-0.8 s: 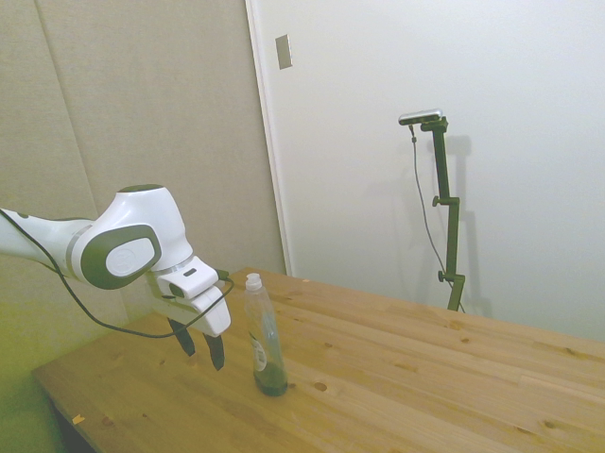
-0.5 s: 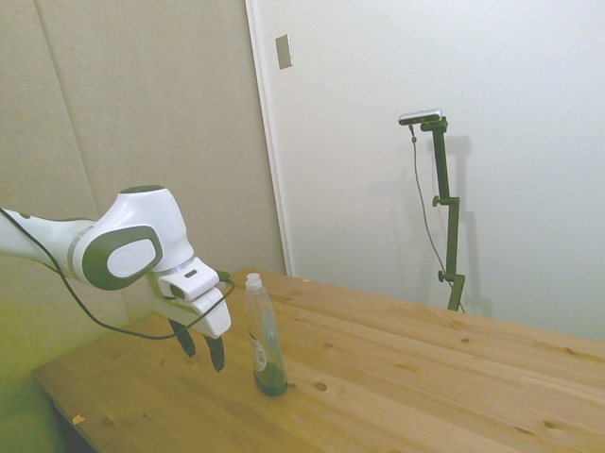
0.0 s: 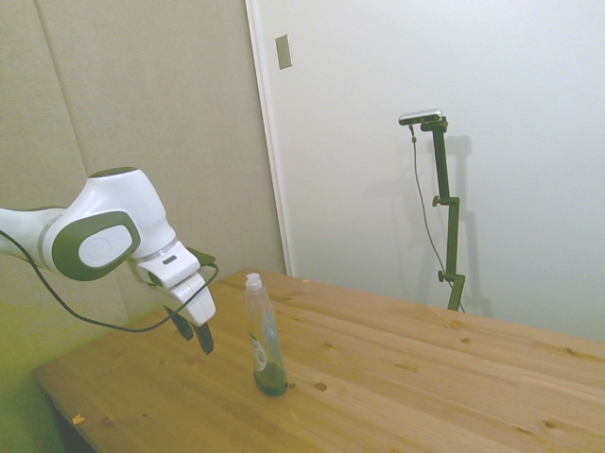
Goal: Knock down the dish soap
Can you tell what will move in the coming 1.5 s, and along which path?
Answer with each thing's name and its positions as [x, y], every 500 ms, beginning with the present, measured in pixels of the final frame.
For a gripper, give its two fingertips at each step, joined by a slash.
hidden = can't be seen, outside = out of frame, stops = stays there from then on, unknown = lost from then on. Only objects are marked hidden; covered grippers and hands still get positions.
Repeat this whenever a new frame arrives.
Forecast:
clear dish soap bottle: [266, 339] [266, 339] [271, 336] [321, 344]
gripper: [209, 347]/[190, 334] [214, 336]/[205, 329] [244, 320]/[243, 319] [299, 308]/[299, 308]

